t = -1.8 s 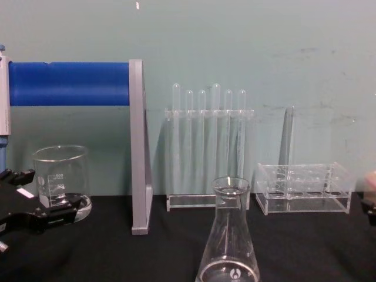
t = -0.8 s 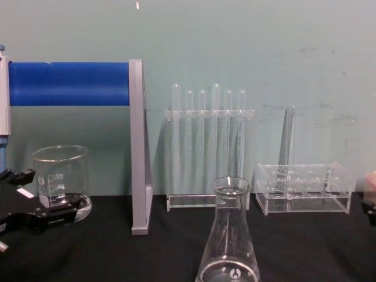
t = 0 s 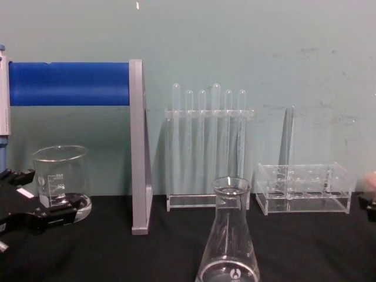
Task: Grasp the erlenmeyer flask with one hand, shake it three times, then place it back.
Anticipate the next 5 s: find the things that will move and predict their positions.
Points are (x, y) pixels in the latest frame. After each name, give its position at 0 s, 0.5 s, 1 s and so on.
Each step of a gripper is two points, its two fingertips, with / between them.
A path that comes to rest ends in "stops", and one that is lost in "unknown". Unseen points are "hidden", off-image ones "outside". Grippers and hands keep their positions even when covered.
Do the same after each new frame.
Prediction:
glass erlenmeyer flask: (229, 248) (229, 248) (229, 248) (229, 248) (229, 248) (229, 248) (229, 248) (229, 248) (229, 248) (231, 247) (237, 233)
robot's right gripper: (364, 198)/outside (357, 196)/outside (328, 210)/(368, 188) (292, 224)/(326, 200) (253, 227)/(288, 202) (228, 219)/(264, 195) (212, 213)/(248, 190) (210, 211)/(246, 188) (212, 209)/(243, 190) (220, 204)/(237, 194) (224, 197)/(240, 187)

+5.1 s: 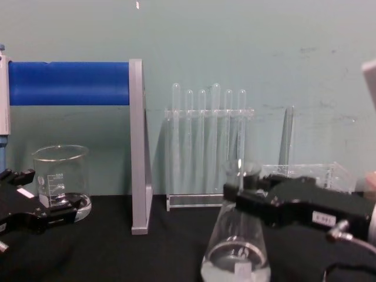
glass erlenmeyer flask: (239, 230) (255, 180) (257, 173) (249, 177) (213, 193) (181, 207) (196, 200) (262, 176) (321, 161) (294, 166) (247, 178)
robot's right gripper: (228, 186)/(245, 177) (248, 129)/(266, 123) (251, 120)/(270, 114) (247, 126)/(265, 119) (201, 138)/(221, 130) (164, 150)/(186, 139) (181, 146)/(202, 137) (251, 127)/(270, 119) (320, 116)/(340, 110) (306, 121)/(326, 115) (233, 126)/(253, 119)

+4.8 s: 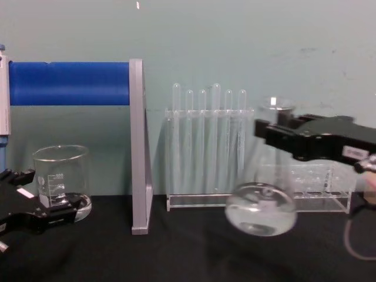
glass erlenmeyer flask: (266, 171) (219, 189) (197, 198) (217, 189) (281, 162) (323, 151) (300, 159) (236, 179) (200, 196) (210, 195) (258, 176)
robot's right gripper: (261, 123)/(280, 117) (197, 137)/(217, 128) (171, 149)/(192, 138) (201, 136)/(221, 128) (276, 114)/(295, 108) (325, 105)/(344, 100) (297, 111)/(315, 105) (221, 128)/(241, 121) (183, 143)/(204, 133) (186, 147)/(206, 137) (248, 126)/(267, 119)

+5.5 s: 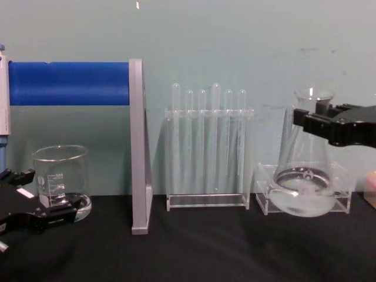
glass erlenmeyer flask: (307, 157) (285, 165) (263, 172) (251, 194) (247, 214) (248, 230) (248, 238) (247, 246) (247, 246) (245, 247) (244, 248)
robot's right gripper: (299, 113)/(318, 107) (290, 116)/(309, 110) (255, 124)/(273, 118) (242, 138)/(260, 131) (236, 170)/(254, 162) (237, 185)/(255, 177) (236, 197)/(254, 188) (236, 203)/(253, 194) (235, 204)/(253, 195) (229, 208)/(258, 193) (224, 211)/(264, 191)

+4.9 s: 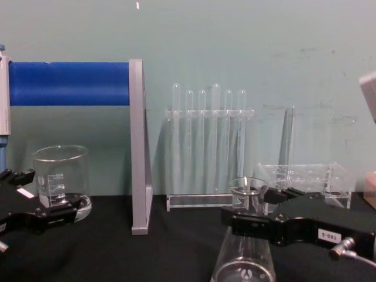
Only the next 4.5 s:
robot's right gripper: (224, 211)/(264, 191) (237, 217)/(274, 194) (275, 236)/(306, 205) (321, 191)/(360, 171) (342, 173)/outside (335, 184)/outside stops

